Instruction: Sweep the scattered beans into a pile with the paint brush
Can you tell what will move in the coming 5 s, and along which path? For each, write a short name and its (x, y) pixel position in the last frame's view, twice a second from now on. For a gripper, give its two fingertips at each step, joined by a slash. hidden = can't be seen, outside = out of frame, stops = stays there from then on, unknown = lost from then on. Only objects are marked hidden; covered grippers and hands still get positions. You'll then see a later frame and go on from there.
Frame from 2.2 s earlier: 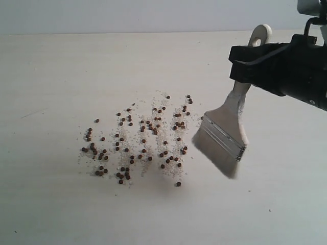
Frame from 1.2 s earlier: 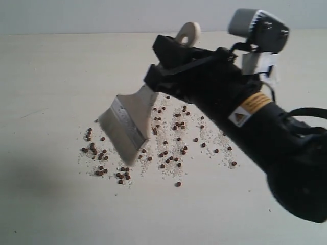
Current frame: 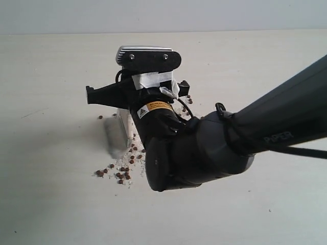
wide paint brush: (123, 115) (124, 96) (90, 95) (132, 97) (143, 79) (119, 124) (95, 168) (131, 149) (152, 135) (143, 122) (153, 120)
brown beans with white grains: (157, 141) (158, 141) (158, 141) (160, 141) (161, 141) (161, 141) (161, 141) (170, 139) (174, 137) (175, 137) (179, 137)
robot's right gripper: (125, 86)/(131, 85) (126, 63)/(132, 63) (98, 58)/(104, 58) (136, 73)/(142, 73) (148, 46)/(154, 45) (127, 64)/(134, 64) (95, 123)/(102, 122) (128, 114)/(135, 112) (145, 104)/(152, 102) (129, 80)/(136, 78) (153, 85)/(159, 85)

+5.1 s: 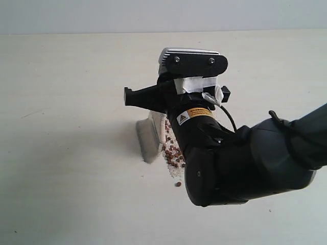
wide paint brush: (155, 119) (161, 107) (209, 120) (257, 134) (229, 127) (211, 119) (229, 105) (235, 94) (199, 92) (201, 69) (194, 71)
robot's right gripper: (161, 86)/(167, 86) (163, 72)/(169, 71) (255, 75)/(262, 74) (253, 92)/(260, 91) (211, 90)/(217, 89) (204, 81)/(211, 81) (237, 47)/(244, 45) (231, 63)/(237, 62) (199, 60)/(204, 59) (199, 39)/(205, 39) (188, 33)/(193, 30)

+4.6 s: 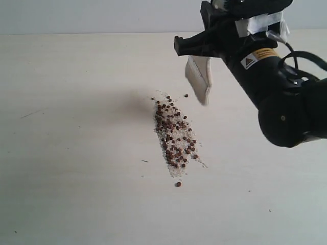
wide paint brush: (202, 63) (192, 72) (187, 51) (185, 38) (176, 46) (170, 56) (171, 60) (172, 64) (161, 63) (157, 69) (164, 70)
robot's right gripper: (202, 27)/(208, 26) (186, 28)/(190, 26) (183, 24)/(187, 21) (174, 6)/(176, 4) (167, 18)/(169, 16) (152, 43)/(153, 42) (153, 55)/(154, 55) (149, 45)/(150, 44) (143, 28)/(144, 26) (137, 56)/(138, 54) (134, 58)/(135, 57)

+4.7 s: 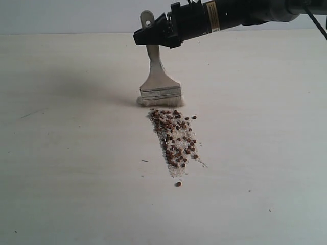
wide paint brush: (158, 73) (167, 67) (176, 61) (182, 66) (180, 116) (178, 165) (171, 148) (165, 118) (167, 103) (182, 80) (209, 73)
brown beans with white grains: (174, 138) (174, 139) (174, 140) (174, 140) (174, 140) (174, 140) (173, 137) (172, 130) stops
robot's right gripper: (136, 58)/(137, 57) (135, 59)/(136, 58) (138, 45)/(138, 44) (162, 34)/(163, 31) (144, 121)/(144, 116) (148, 148)/(147, 142) (146, 128)/(146, 123) (139, 101)/(139, 97) (137, 81)/(138, 78) (150, 24)/(152, 23) (231, 27)/(236, 27)

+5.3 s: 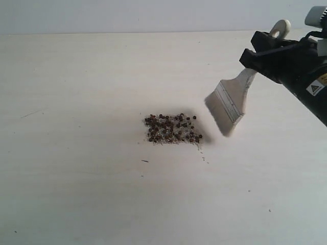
wide paint brush: (238, 90) (234, 105) (226, 95) (239, 108) (251, 123) (240, 125) (229, 127) (218, 120) (207, 111) (196, 102) (208, 83)
robot's right gripper: (252, 52)/(257, 53) (248, 70)/(253, 71) (241, 68)/(246, 70) (278, 49)/(284, 51) (267, 79)/(273, 78) (219, 53)/(224, 49) (184, 94)/(188, 92) (171, 101)/(175, 98) (164, 100)/(168, 97) (159, 79)/(163, 77) (165, 55)/(169, 53)

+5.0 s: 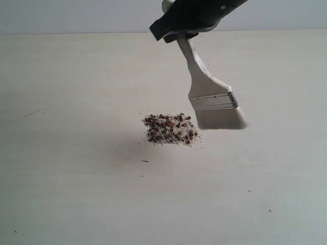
wide paint brush: (208, 83) (269, 122) (232, 145) (235, 144) stops
robot's right gripper: (165, 55)/(169, 53) (224, 82)/(228, 82) (197, 109)/(201, 109) (209, 111)/(213, 112) (216, 108)/(230, 108) (236, 91)/(239, 91) (306, 64)/(306, 64) outside outside outside outside

